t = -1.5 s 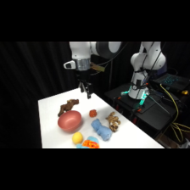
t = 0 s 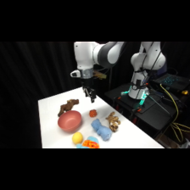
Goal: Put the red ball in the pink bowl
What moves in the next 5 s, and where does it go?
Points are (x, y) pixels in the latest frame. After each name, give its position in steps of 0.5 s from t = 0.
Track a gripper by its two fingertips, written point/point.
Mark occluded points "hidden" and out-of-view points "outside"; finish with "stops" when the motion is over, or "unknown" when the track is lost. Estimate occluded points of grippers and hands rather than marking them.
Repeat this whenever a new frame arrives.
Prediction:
red ball: (93, 113) (93, 113) (93, 113) (93, 113) (93, 114) (94, 115) (93, 115) (91, 111) (88, 106) (82, 109) (77, 112)
robot gripper: (93, 102)/(87, 96) (93, 106)/(88, 100) (94, 110)/(89, 104) (94, 114)/(89, 108) (94, 115)/(91, 110) (95, 116)/(92, 112) (94, 116)/(93, 113) (91, 111)/(90, 109) (88, 107)/(87, 105) (83, 109)/(81, 107) (78, 111)/(76, 108)

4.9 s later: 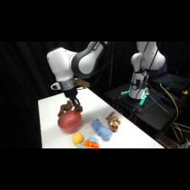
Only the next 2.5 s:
red ball: (78, 110) (73, 115) (69, 119) (66, 123) (67, 122) (68, 122)
robot gripper: (78, 111)/(77, 108) (77, 112)/(75, 107) (76, 113)/(73, 106) (76, 112)/(71, 105) (78, 108)/(73, 101) (80, 104)/(75, 97)

